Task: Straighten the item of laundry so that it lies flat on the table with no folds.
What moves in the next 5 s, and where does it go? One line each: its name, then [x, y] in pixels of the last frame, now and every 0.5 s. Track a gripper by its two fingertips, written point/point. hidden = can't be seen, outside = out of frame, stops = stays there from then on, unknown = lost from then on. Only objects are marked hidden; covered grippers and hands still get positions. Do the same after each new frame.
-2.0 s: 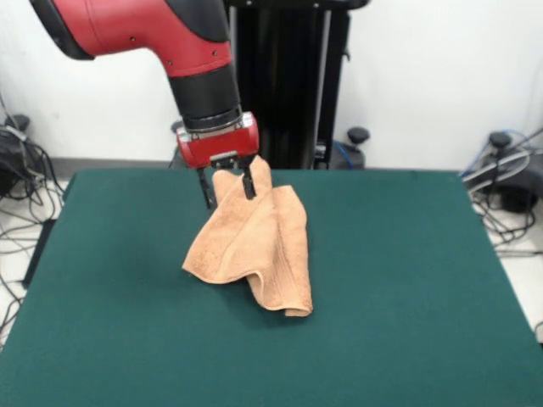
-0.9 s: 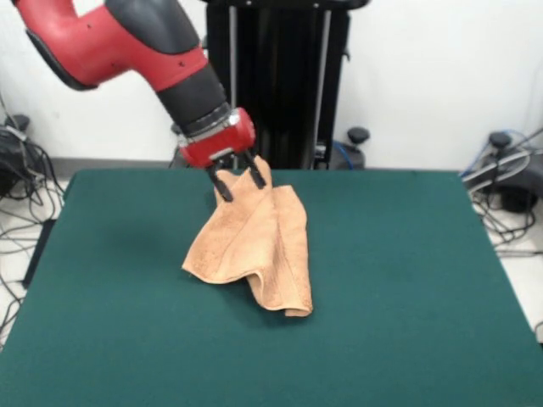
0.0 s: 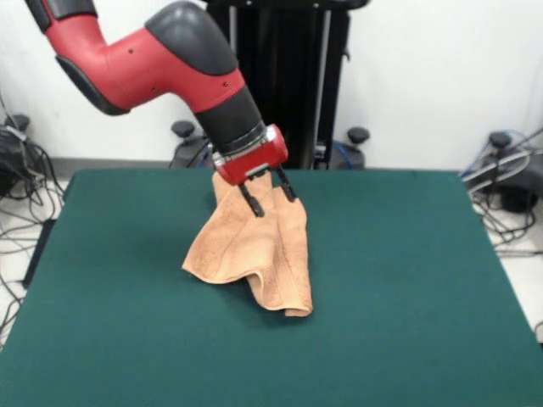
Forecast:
gripper: [292, 200]/[268, 212] [276, 212]/[251, 224] [264, 224]/[239, 235] [242, 243]/[217, 252] [236, 252]/[211, 263] [222, 242]/[196, 253] [185, 234]/[158, 243] [209, 233]/[184, 243] [232, 234]/[208, 244] [248, 233]/[225, 244] [242, 233]/[219, 243]

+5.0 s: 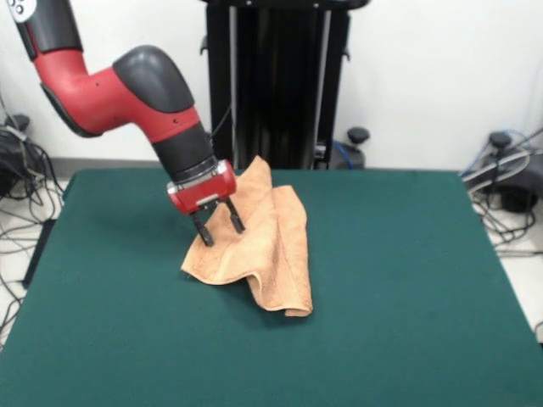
gripper: [237, 233]/[215, 243] [221, 232]/[198, 241] [223, 231]/[200, 241] [231, 240]/[209, 249] [229, 238]/[207, 248] [218, 235]/[196, 246] [207, 234]/[184, 244] [221, 235]/[199, 245] [228, 237]/[206, 248] stops

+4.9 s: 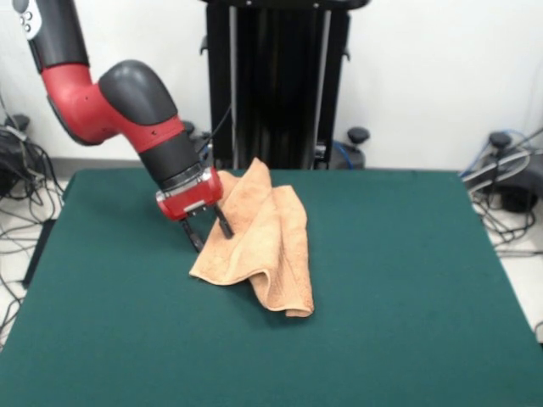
orange towel: [256, 240] [256, 241] [257, 241] [259, 242] [263, 242] [264, 243] [263, 243] [259, 244] [252, 246] [244, 250] [233, 255]
gripper: [228, 238]/[206, 249] [227, 240]/[206, 250] [228, 241]/[208, 252] [238, 245]/[217, 256] [253, 249]/[232, 261] [254, 254]/[231, 266] [229, 266]/[229, 266] [216, 264]/[216, 264] [201, 266]/[201, 266] [197, 279]/[197, 279] [178, 299]/[178, 299]

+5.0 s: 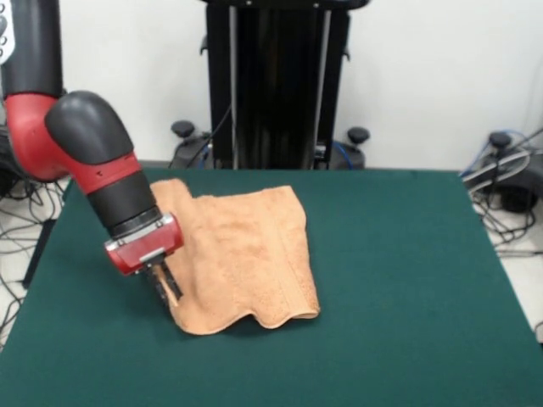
orange towel: [232, 255] [215, 263] [204, 266] [196, 267] [192, 268] [190, 269] [186, 270] [183, 272] [182, 273] stops
gripper: [175, 300]/[175, 300] [144, 306]/[144, 306] [120, 308]/[120, 308] [106, 303]/[106, 303] [96, 301]/[96, 301] [95, 300]/[95, 300] [91, 300]/[91, 300] [85, 299]/[85, 299] [81, 301]/[81, 301] [89, 297]/[58, 308] [75, 295]/[44, 305]

